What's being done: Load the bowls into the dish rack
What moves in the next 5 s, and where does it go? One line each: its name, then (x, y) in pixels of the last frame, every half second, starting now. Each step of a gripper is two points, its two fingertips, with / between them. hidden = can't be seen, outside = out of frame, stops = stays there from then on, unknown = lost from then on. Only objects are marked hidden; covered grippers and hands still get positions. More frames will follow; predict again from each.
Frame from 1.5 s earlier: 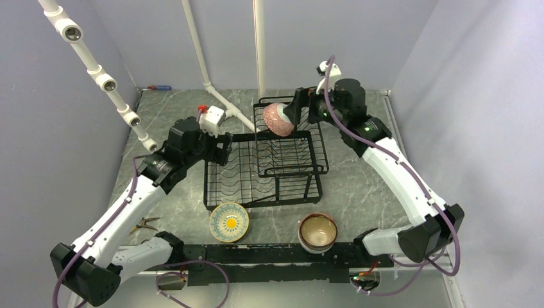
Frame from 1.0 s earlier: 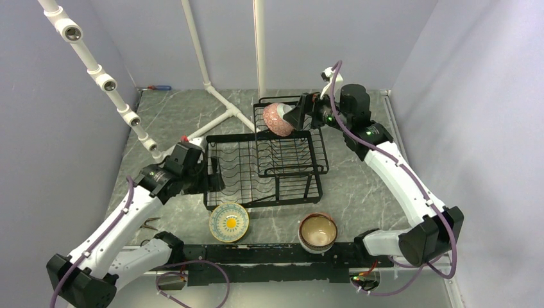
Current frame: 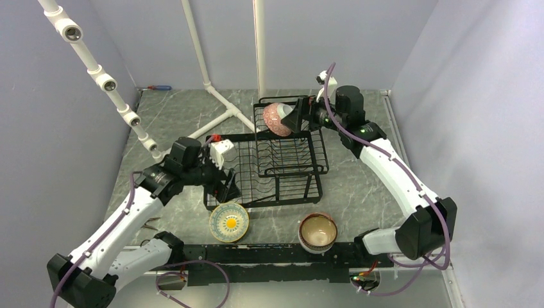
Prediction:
yellow and teal patterned bowl: (230, 222) (230, 222) (230, 222) (230, 222) (230, 221) (230, 219) (231, 213) (234, 182) (250, 144) (263, 123) (271, 121)
robot's left gripper: (227, 179)/(241, 194) (231, 181)/(234, 203) (233, 190)/(233, 208) (235, 201)/(234, 208) (233, 204)/(233, 204) (231, 201)/(231, 202) (231, 195)/(231, 196) (228, 165)/(228, 166) (239, 120)/(240, 121) (251, 105)/(252, 105) (260, 105)/(261, 105)
robot's right gripper: (282, 120)/(300, 116) (284, 120)/(302, 115) (285, 121)/(303, 117) (286, 121)/(304, 117) (287, 122)/(305, 118) (286, 121)/(305, 118) (286, 122)/(304, 118) (284, 126)/(300, 119) (283, 129)/(295, 119) (285, 131)/(295, 117) (278, 130)/(287, 120)

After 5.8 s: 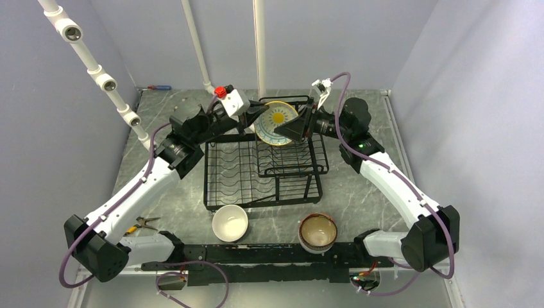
robot's left gripper: (267, 104)/(268, 105) (267, 103)/(268, 104) (267, 105)/(267, 105) (270, 106)/(270, 107) (268, 104)/(272, 110) (261, 108)/(273, 123) (267, 119)/(267, 119) (260, 118)/(261, 118) (265, 113)/(265, 113) (265, 113)/(265, 113) (258, 106)/(273, 121)

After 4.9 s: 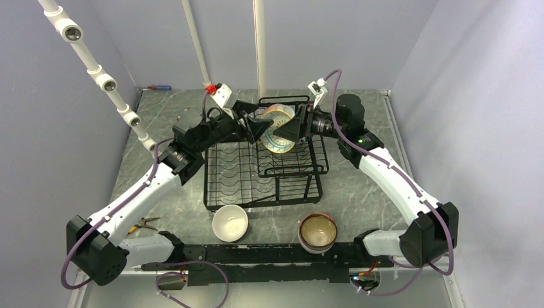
yellow and teal patterned bowl: (279, 131) (290, 129) (297, 141) (291, 145) (286, 145) (280, 145) (274, 147) stops
robot's left gripper: (258, 106)/(273, 120) (248, 110)/(265, 126) (218, 126)/(241, 140) (212, 134)/(234, 148) (210, 133)/(233, 147) (210, 133)/(233, 147) (210, 134)/(232, 148) (210, 134)/(232, 148) (209, 134)/(232, 147) (217, 113)/(240, 119) (231, 110)/(251, 114)
robot's right gripper: (274, 131)/(281, 128) (286, 129)/(297, 125) (291, 140)/(304, 136) (283, 149)/(299, 143) (278, 149)/(293, 143) (268, 152)/(289, 142) (264, 151)/(282, 141) (262, 150)/(281, 138) (274, 130)/(293, 122) (277, 119)/(294, 118) (274, 116)/(287, 116)

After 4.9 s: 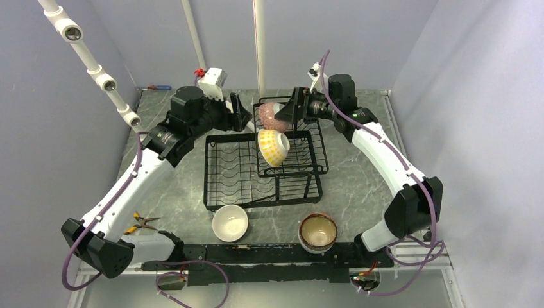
robot's left gripper: (230, 111)/(251, 115) (231, 112)/(251, 115) (229, 115)/(251, 119) (224, 119)/(246, 124) (208, 148)/(231, 155) (200, 193)/(221, 189) (213, 188)/(232, 192) (226, 176)/(234, 200) (235, 191)/(231, 214) (238, 201)/(235, 213) (240, 208)/(238, 214)
robot's right gripper: (274, 117)/(288, 117) (271, 116)/(284, 117) (273, 114)/(289, 112) (276, 112)/(293, 110) (291, 113)/(311, 108) (292, 118)/(313, 113) (291, 119)/(312, 114) (292, 123)/(312, 117) stops

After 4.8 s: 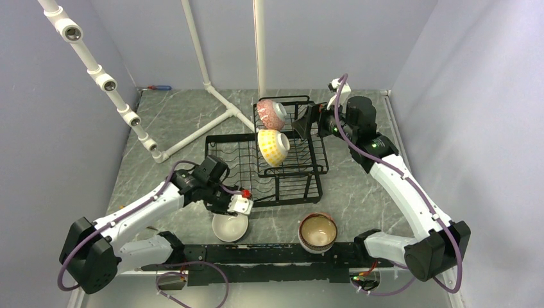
beige bowl with white inside: (230, 223) (230, 223) (232, 222) (243, 195) (258, 154) (263, 132) (262, 124) (243, 119) (238, 122) stops
robot's left gripper: (240, 204)/(237, 214) (238, 209)/(238, 211) (237, 205)/(237, 206) (243, 185)/(243, 187) (251, 132)/(251, 133) (252, 113)/(253, 114) (251, 106)/(252, 108) (223, 102)/(225, 103) (222, 108)/(223, 109) stops
robot's right gripper: (293, 123)/(314, 118) (293, 123)/(313, 118) (292, 124)/(312, 119) (289, 121)/(307, 113) (288, 126)/(302, 113) (282, 132)/(290, 116) (276, 132)/(285, 118) (285, 134)/(303, 128) (285, 147)/(303, 143) (277, 149)/(292, 144) (273, 149)/(287, 144)

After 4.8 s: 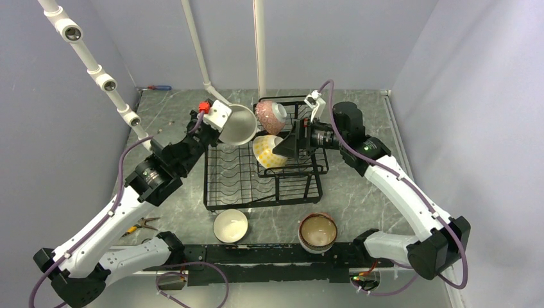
beige bowl with white inside: (236, 125) (235, 125) (251, 124) (264, 123) (271, 123) (275, 124) (274, 125) (273, 123) (270, 122) (250, 117) (234, 130)
robot's left gripper: (221, 110)/(222, 111) (220, 110)/(221, 111) (234, 109)/(235, 110) (253, 106)/(254, 107) (251, 95)/(260, 104) (239, 107)/(260, 128) (253, 124)/(269, 144) (262, 120)/(277, 134) (262, 119)/(275, 131) (242, 116)/(258, 128) (208, 114)/(227, 129)
robot's right gripper: (273, 150)/(286, 145) (277, 146)/(293, 140) (273, 131)/(288, 120) (266, 121)/(277, 115) (273, 120)/(275, 119) (279, 115)/(281, 114) (276, 117)/(279, 115) (274, 114)/(276, 112) (273, 112)/(277, 109) (271, 113)/(280, 104) (271, 115)/(284, 102)

